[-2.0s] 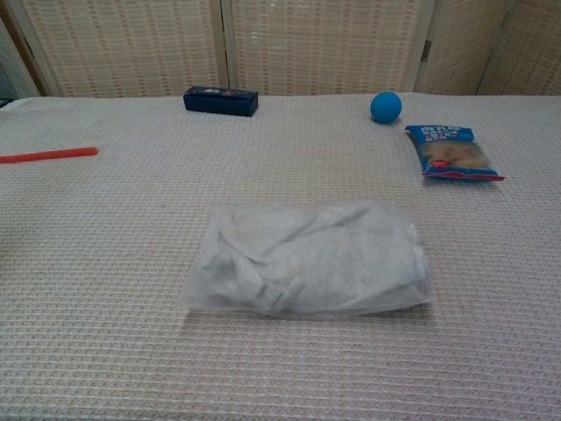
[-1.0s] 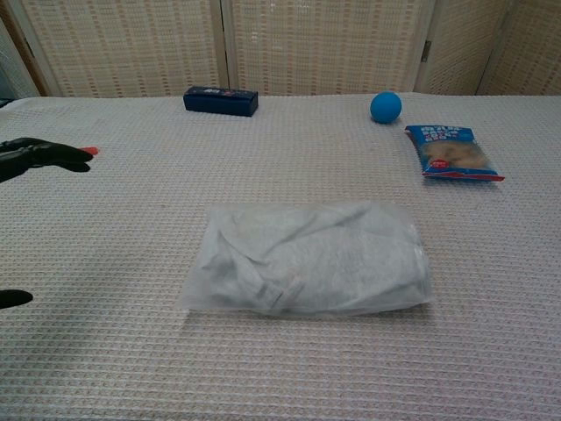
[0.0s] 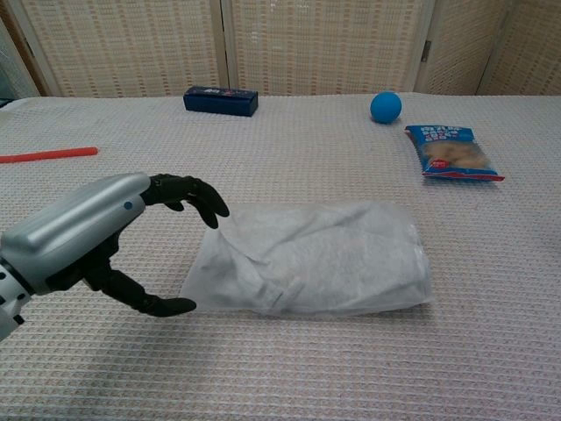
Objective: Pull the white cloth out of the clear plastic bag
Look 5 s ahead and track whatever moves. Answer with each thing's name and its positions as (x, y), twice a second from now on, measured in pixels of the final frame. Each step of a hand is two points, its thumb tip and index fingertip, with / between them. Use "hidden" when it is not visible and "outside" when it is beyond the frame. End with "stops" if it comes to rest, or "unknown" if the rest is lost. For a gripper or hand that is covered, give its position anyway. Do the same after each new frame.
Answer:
clear plastic bag: (309, 259) (309, 259) (309, 259) (309, 259) (309, 260) (316, 261) (320, 258) (296, 251) (285, 223) (295, 194) (307, 177)
white cloth: (313, 258) (313, 258) (313, 258) (313, 258) (314, 259) (319, 260) (323, 257) (299, 250) (290, 220) (299, 190) (310, 172)
left robot hand: (195, 305)/(228, 215) (217, 309)/(241, 228) (206, 295)/(227, 222) (214, 292)/(236, 215) (246, 300)/(274, 191) (262, 302)/(290, 210) (262, 298)/(281, 241) (242, 278)/(254, 241) (227, 244)/(236, 208) (230, 216)/(239, 176) (241, 201)/(250, 158)
right robot hand: outside (559, 261)/(531, 184) (559, 261)/(521, 187) (547, 260)/(506, 191) (553, 239)/(515, 170) (559, 237)/(524, 167) (559, 235)/(524, 168) (513, 251)/(478, 204) (481, 235)/(454, 203) (461, 198)/(436, 171) (440, 178)/(412, 145)

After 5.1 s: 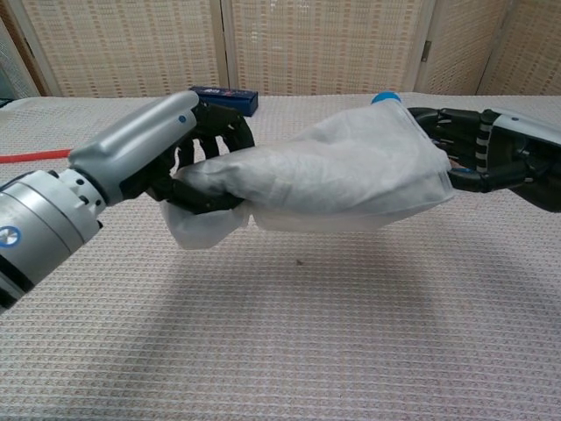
clear plastic bag: (309, 174) (317, 164) (318, 161) (314, 192) (324, 228) (337, 255) (340, 267) (336, 269) (333, 271) (330, 270) (328, 267)
white cloth: (312, 169) (319, 160) (320, 158) (317, 189) (328, 225) (341, 252) (343, 265) (340, 268) (336, 270) (333, 269) (330, 266)
left robot hand: (244, 198)/(252, 155) (252, 190)/(260, 147) (251, 188)/(258, 145) (247, 214)/(257, 167) (247, 243)/(263, 171) (223, 247)/(241, 174) (191, 216)/(207, 187) (168, 214)/(188, 179) (167, 254)/(192, 199) (169, 277)/(194, 220) (165, 298)/(192, 236)
right robot hand: (436, 175)/(407, 140) (431, 173)/(401, 137) (426, 169)/(408, 142) (426, 189)/(413, 156) (434, 206)/(424, 170) (445, 227)/(435, 191) (452, 250)/(444, 213) (447, 262)/(441, 224) (443, 270)/(438, 231) (439, 268)/(434, 231) (434, 263)/(429, 227)

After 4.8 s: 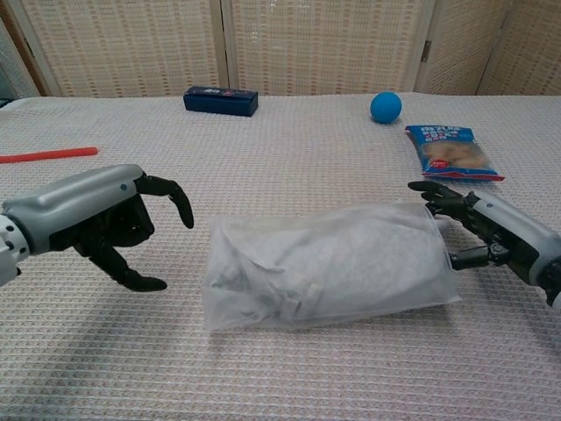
clear plastic bag: (329, 267) (326, 268) (326, 268) (327, 268) (329, 266) (328, 264) (324, 260) (313, 256) (285, 245) (231, 223) (185, 209)
white cloth: (330, 266) (330, 266) (330, 266) (330, 266) (332, 264) (332, 262) (342, 259) (376, 254) (434, 245) (481, 233) (496, 230)
left robot hand: (167, 286)/(191, 227) (163, 317)/(193, 248) (201, 348)/(227, 281) (208, 339)/(215, 294) (225, 332)/(221, 306) (225, 312)/(221, 298) (215, 298)/(212, 292) (194, 286)/(192, 280) (171, 259)/(168, 254) (121, 227)/(118, 223) (77, 217)/(78, 195)
right robot hand: (435, 261)/(430, 225) (432, 267)/(429, 230) (432, 265)/(430, 228) (432, 264)/(430, 228) (434, 261)/(431, 225) (432, 262)/(430, 226) (442, 256)/(440, 221) (481, 237)/(477, 203) (515, 225)/(509, 191) outside outside

